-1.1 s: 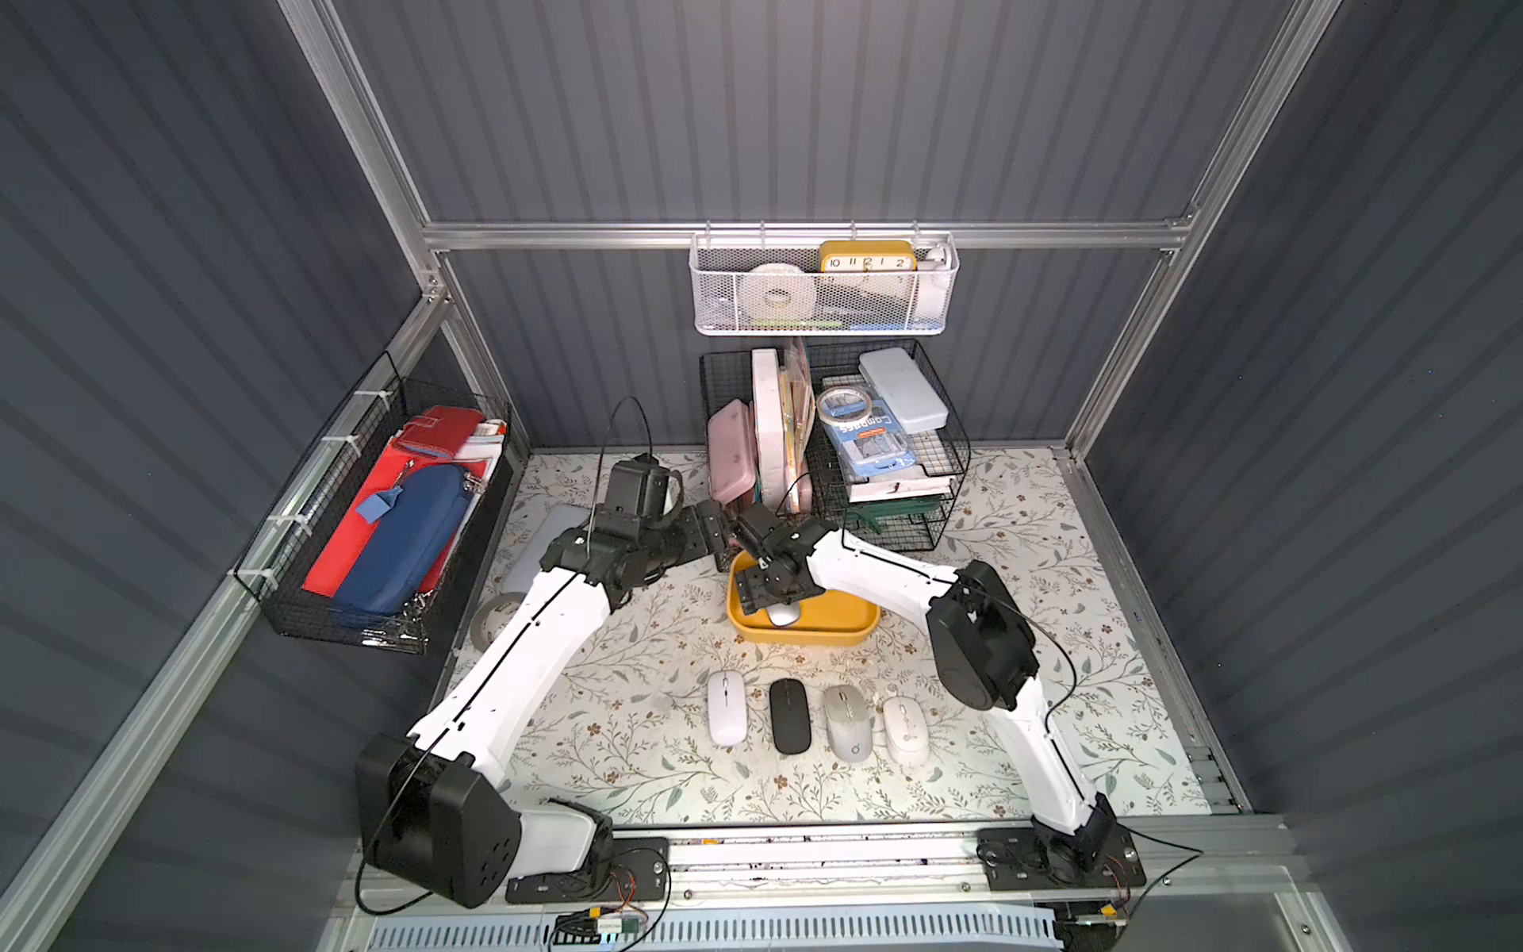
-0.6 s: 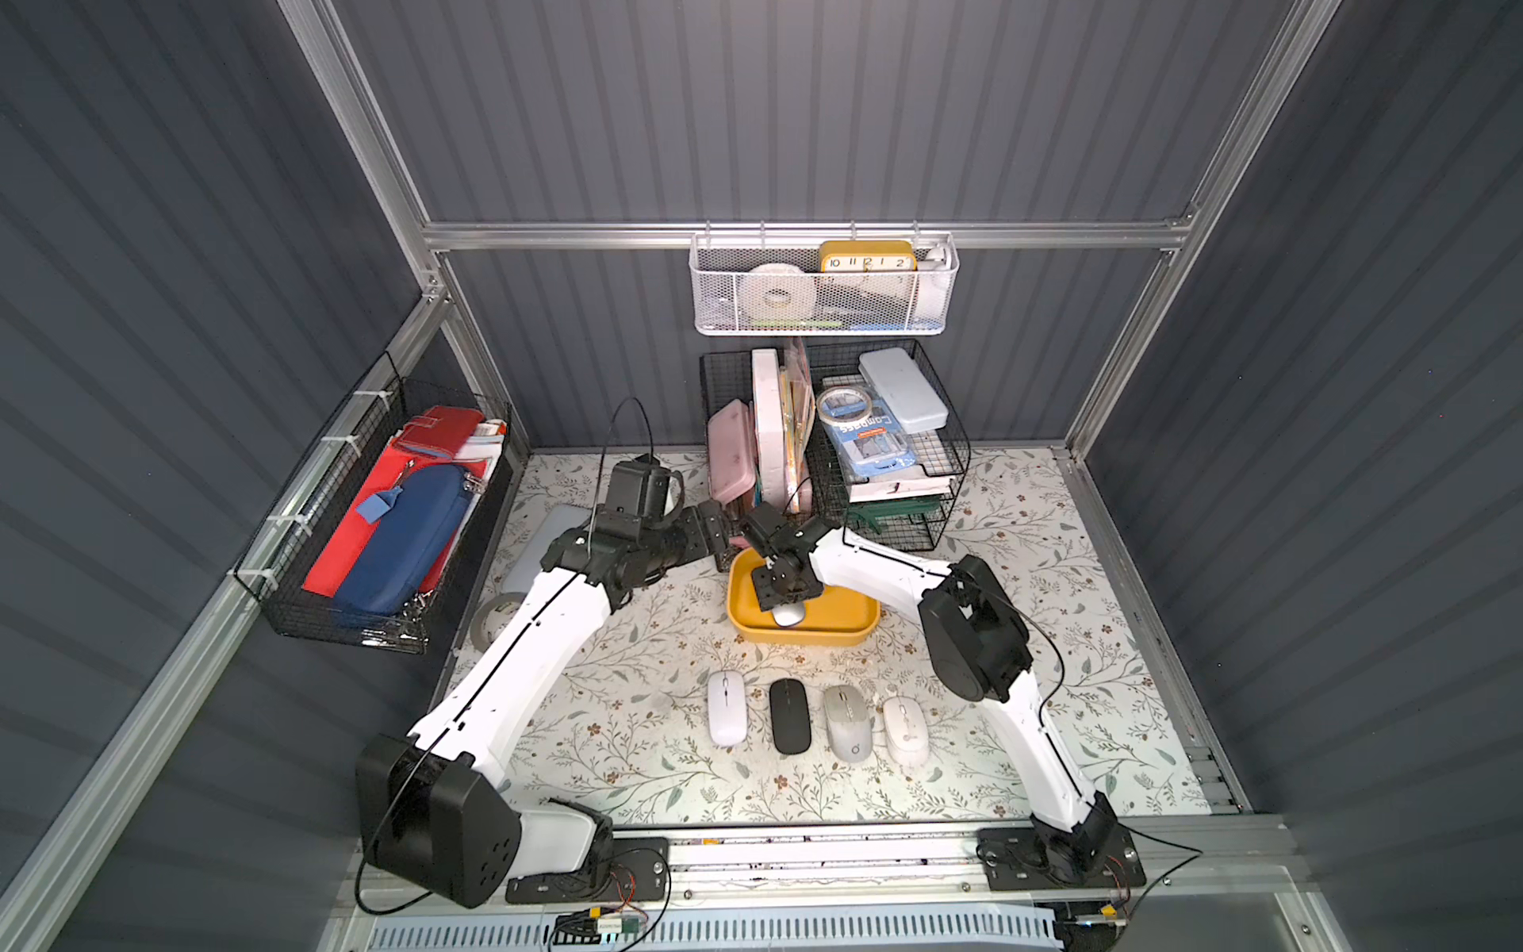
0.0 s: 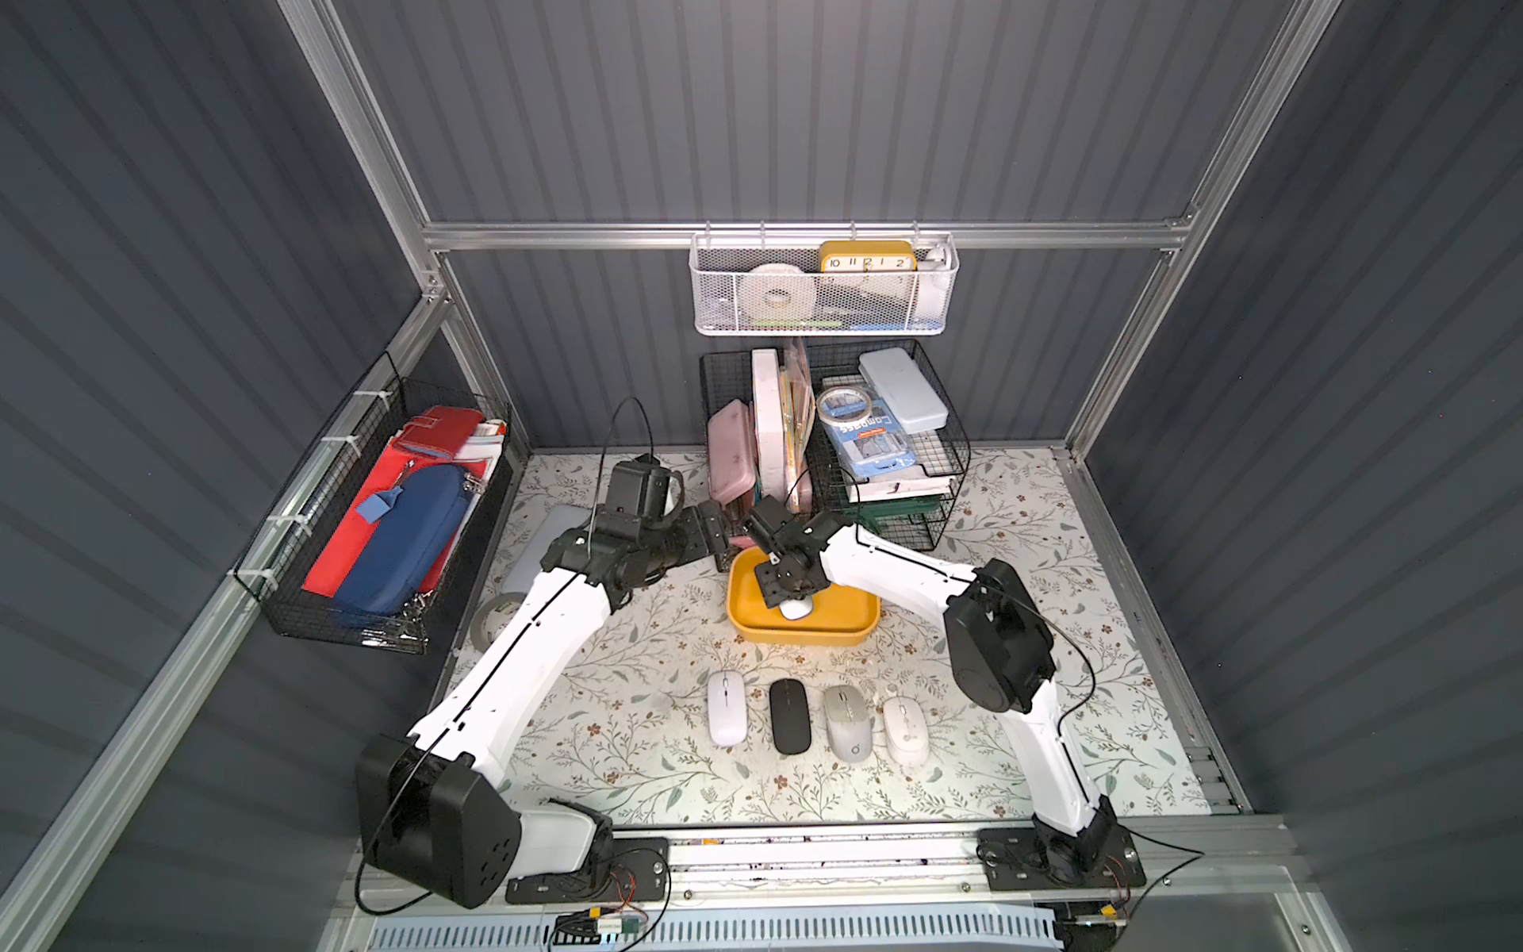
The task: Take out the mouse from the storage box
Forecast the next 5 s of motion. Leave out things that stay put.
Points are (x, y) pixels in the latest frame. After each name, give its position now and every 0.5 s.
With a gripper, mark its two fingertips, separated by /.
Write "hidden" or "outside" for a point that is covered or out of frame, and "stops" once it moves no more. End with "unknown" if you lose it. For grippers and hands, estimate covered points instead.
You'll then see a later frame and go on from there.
silver computer mouse: (792, 595) (848, 617) (948, 690) (968, 715) stops
robot's left gripper: (676, 545)/(726, 526) (680, 541)/(729, 522) (685, 544)/(734, 526) (687, 542)/(735, 525) (688, 543)/(736, 526) (688, 544)/(737, 527) (687, 545)/(737, 529) (628, 486)/(689, 462) (584, 529)/(646, 512) (543, 531)/(604, 514) (567, 543)/(624, 530)
robot's right gripper: (768, 591)/(800, 580) (807, 581)/(843, 572) (935, 692)/(976, 690) (948, 714)/(988, 719) (943, 710)/(982, 715) (940, 710)/(982, 714) (932, 715)/(987, 719) (998, 568)/(1076, 584) (991, 584)/(1054, 584) (974, 553)/(1032, 556) (980, 553)/(1039, 558)

